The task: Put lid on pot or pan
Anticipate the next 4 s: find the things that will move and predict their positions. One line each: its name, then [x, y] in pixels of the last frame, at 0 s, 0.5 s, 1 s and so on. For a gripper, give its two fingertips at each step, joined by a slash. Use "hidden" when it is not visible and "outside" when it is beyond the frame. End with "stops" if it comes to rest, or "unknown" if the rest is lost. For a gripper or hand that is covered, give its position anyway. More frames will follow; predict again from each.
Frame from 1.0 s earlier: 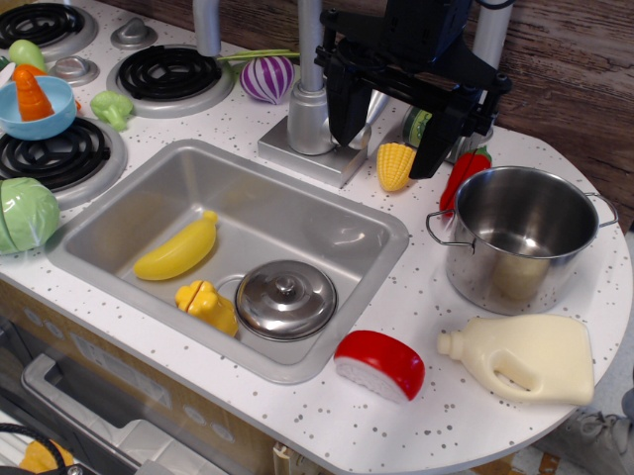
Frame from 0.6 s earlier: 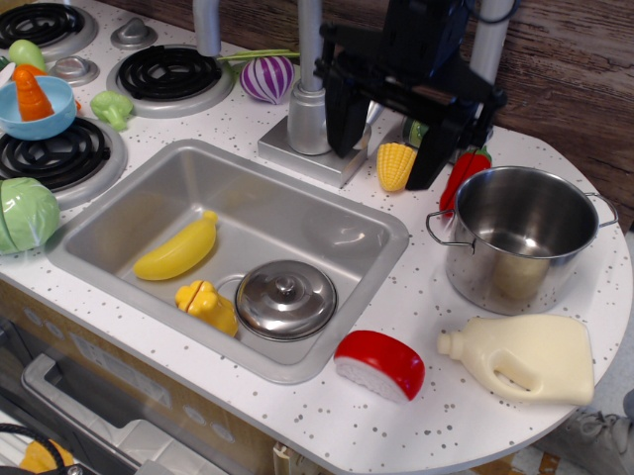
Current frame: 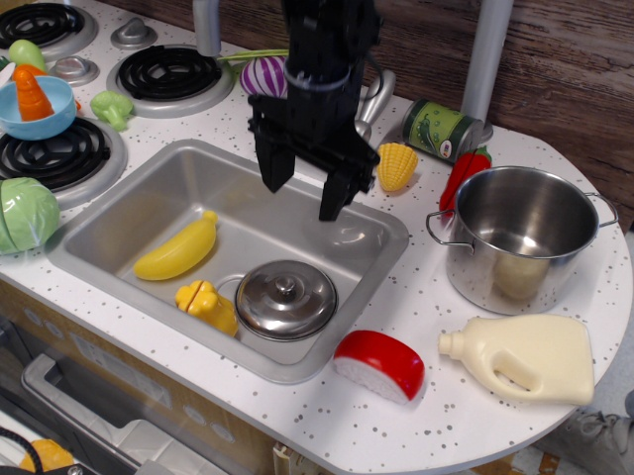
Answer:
round steel lid: [286, 300] [286, 300] [286, 300] [286, 300] [277, 300] [322, 233] [409, 130] [541, 162] [527, 212]
yellow toy bell pepper: [207, 310] [207, 310] [207, 310] [207, 310] [207, 310] [181, 293] [163, 281] stops
black robot gripper: [273, 191]/[327, 220] [269, 235]/[318, 262] [261, 269]/[308, 293] [264, 282]/[300, 300] [268, 290]/[284, 299] [310, 222]/[330, 232] [391, 116]/[419, 128] [528, 150]/[558, 161] [513, 202]/[544, 212]

